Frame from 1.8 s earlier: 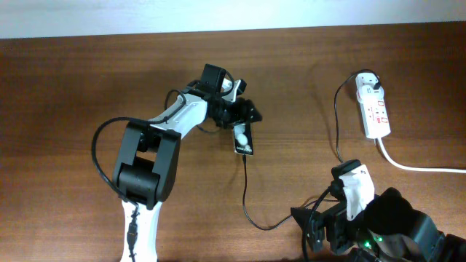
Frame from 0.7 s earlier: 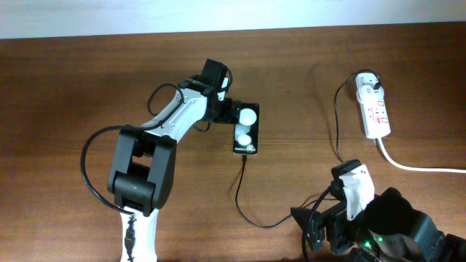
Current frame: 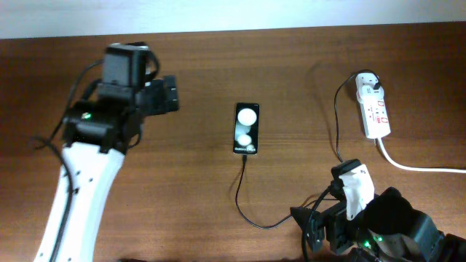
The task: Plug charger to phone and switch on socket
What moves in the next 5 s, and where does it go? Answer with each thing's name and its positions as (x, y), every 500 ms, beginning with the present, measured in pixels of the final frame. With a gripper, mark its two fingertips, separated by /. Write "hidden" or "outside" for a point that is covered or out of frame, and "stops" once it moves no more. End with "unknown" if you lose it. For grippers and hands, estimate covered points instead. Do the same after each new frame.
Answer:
robot's left gripper: (125, 94)/(168, 89) (25, 147)/(76, 120) (15, 224)/(70, 191) (37, 254)/(92, 225) outside outside stops
robot's right gripper: (292, 210)/(329, 189) (313, 169)/(314, 168) (367, 144)/(367, 144) (392, 107)/(392, 107) (386, 97)/(387, 97) (386, 97)/(386, 97) (381, 99)/(381, 99) (378, 101)/(378, 101) (374, 103)/(374, 103) (383, 102)/(383, 102) (382, 99)/(382, 99)

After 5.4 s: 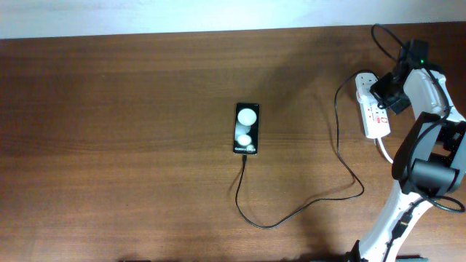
robot's left gripper: outside outside outside (39, 261)/(91, 246) (113, 164)/(151, 159) (124, 167)/(162, 166) stops
robot's right gripper: (380, 100)/(380, 100) (375, 107)/(375, 107) (426, 120)/(426, 120) (431, 173)/(431, 173) (419, 199)/(420, 199) (387, 186)/(434, 208) (381, 180)/(430, 195) (344, 155)/(387, 152) (331, 156)/(371, 151) (322, 158)/(360, 151) (327, 158)/(367, 153)

